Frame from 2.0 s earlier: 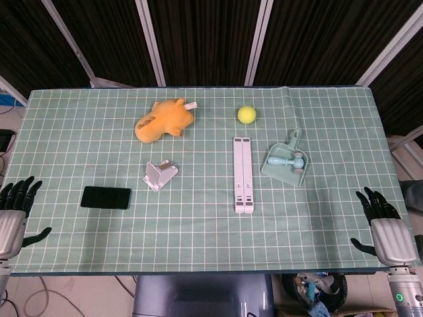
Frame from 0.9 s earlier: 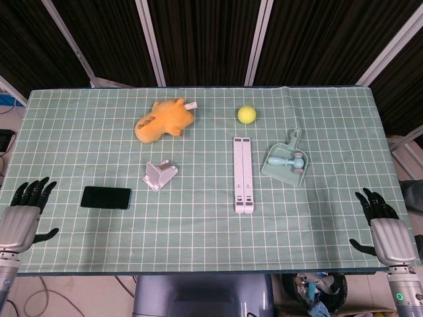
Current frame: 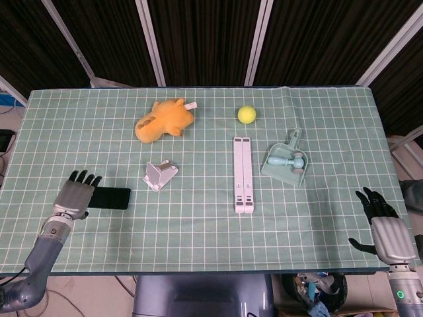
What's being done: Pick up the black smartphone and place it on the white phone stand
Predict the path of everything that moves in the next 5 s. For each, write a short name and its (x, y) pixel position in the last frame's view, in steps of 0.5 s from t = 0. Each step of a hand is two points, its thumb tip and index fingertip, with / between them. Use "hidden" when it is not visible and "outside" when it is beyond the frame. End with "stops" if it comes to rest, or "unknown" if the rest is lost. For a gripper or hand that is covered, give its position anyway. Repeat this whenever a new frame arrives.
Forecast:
black smartphone: (106, 197) (106, 197) (106, 197) (106, 197) (106, 197) (106, 197) (106, 198) (107, 195) (110, 184) (119, 170) (134, 169)
left robot hand: (88, 213)/(101, 176) (94, 212)/(107, 178) (99, 212)/(111, 180) (102, 211)/(114, 181) (103, 210)/(115, 182) (103, 210)/(115, 182) (103, 210)/(115, 183) (105, 209)/(115, 180) (112, 198)/(115, 170) (124, 184)/(117, 157) (141, 183)/(131, 161)

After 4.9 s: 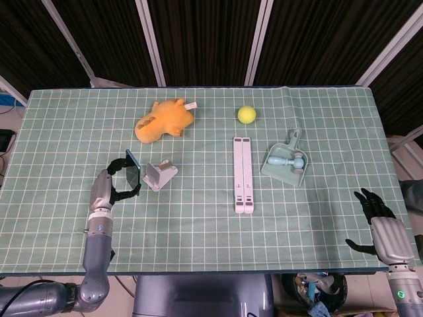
black smartphone: (133, 170) (137, 168) (145, 168) (149, 169) (149, 170) (150, 171) (151, 171) (149, 170) (149, 172) (153, 171) (153, 171)
left robot hand: (140, 184)/(130, 162) (146, 180)/(135, 159) (153, 179)/(143, 159) (157, 180)/(148, 159) (157, 181)/(148, 160) (157, 182)/(148, 161) (158, 182)/(149, 162) (157, 181)/(147, 160) (157, 182)/(147, 162) (157, 183)/(143, 161) (157, 182)/(139, 157)

